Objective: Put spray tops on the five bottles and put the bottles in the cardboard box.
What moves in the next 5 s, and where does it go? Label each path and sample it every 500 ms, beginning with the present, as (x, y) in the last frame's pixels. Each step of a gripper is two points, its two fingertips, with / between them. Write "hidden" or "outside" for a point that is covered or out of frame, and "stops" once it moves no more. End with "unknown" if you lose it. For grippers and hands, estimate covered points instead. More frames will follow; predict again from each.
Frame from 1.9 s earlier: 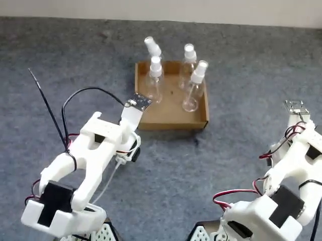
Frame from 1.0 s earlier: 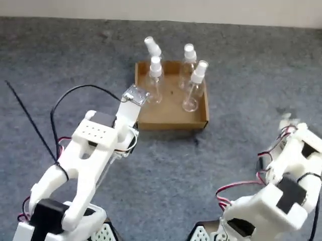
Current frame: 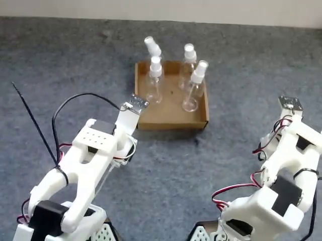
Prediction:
white spray top with dip tube: (115, 162) (112, 156) (89, 119) (72, 96) (75, 97) (84, 96) (96, 104) (82, 92) (98, 102) (119, 117) (127, 122)
clear plastic bottle: hidden hidden hidden (144, 141) (138, 150) (138, 155) (143, 151) (141, 152) (141, 153) (146, 149) (148, 148)
left gripper: (116, 146)/(126, 151) (113, 140)/(123, 145) (82, 103)/(98, 105) (55, 84)/(74, 80) (53, 84)/(68, 76) (64, 83)/(79, 76) (78, 91)/(93, 85) (62, 81)/(78, 74) (80, 92)/(96, 85) (104, 108)/(119, 104) (114, 112)/(129, 111)
right gripper: (262, 160)/(280, 163) (250, 144)/(270, 145) (191, 128)/(212, 121) (132, 148)/(153, 133) (123, 156)/(145, 138) (119, 159)/(143, 140) (125, 155)/(148, 138) (123, 156)/(146, 139) (123, 155)/(146, 139) (129, 151)/(151, 135) (132, 152)/(153, 134)

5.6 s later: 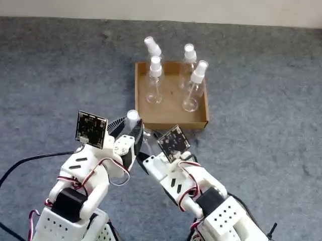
white spray top with dip tube: (138, 128) (139, 124) (140, 120) (145, 97) (143, 80) (127, 87) (150, 91) (170, 75) (168, 77) (167, 86) (167, 89)
clear plastic bottle: (149, 148) (148, 145) (147, 142) (150, 122) (148, 105) (135, 111) (149, 112) (165, 95) (164, 94) (165, 101) (166, 104)
left gripper: (126, 117)/(141, 119) (115, 116)/(133, 117) (104, 114)/(126, 114) (101, 115)/(124, 116) (106, 117)/(130, 126) (116, 117)/(142, 139) (115, 115)/(144, 134) (100, 113)/(130, 122) (97, 111)/(110, 113) stops
right gripper: (136, 153)/(154, 133) (135, 148)/(156, 130) (135, 143)/(157, 127) (136, 121)/(161, 108) (133, 105)/(159, 93) (121, 113)/(144, 100) (135, 112)/(162, 103) (153, 90)/(178, 88) (152, 89)/(176, 87) (152, 97)/(176, 94) (152, 101)/(176, 97)

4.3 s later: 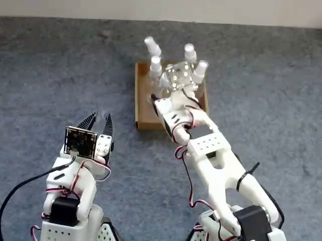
white spray top with dip tube: (167, 83) (167, 89) (167, 88) (171, 90) stops
clear plastic bottle: (165, 99) (166, 104) (166, 104) (168, 106) stops
left gripper: (97, 111)/(110, 113) (97, 111)/(110, 113) (97, 111)/(110, 113) (97, 111)/(110, 113) (97, 111)/(110, 113) (95, 111)/(108, 113) (87, 111)/(100, 112) (83, 118)/(94, 118) (86, 134)/(94, 133) (90, 146)/(97, 146) (91, 159)/(98, 160)
right gripper: (152, 95)/(176, 92) (152, 101)/(176, 97) (152, 101)/(176, 97) (156, 99)/(179, 98) (157, 93)/(180, 93) (161, 87)/(183, 87) (181, 114)/(196, 114) (195, 139)/(205, 138) (199, 157)/(207, 156) (199, 170)/(207, 168) (201, 171)/(208, 169)

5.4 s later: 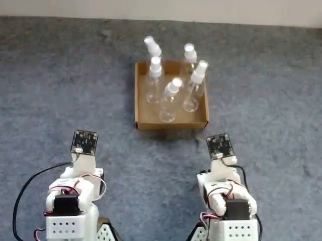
left gripper: (93, 170)/(100, 171) (93, 170)/(100, 171) (93, 170)/(100, 171) (93, 170)/(100, 171) (93, 170)/(100, 171) (93, 170)/(100, 171) (93, 170)/(100, 171) (100, 171)/(107, 173) stops

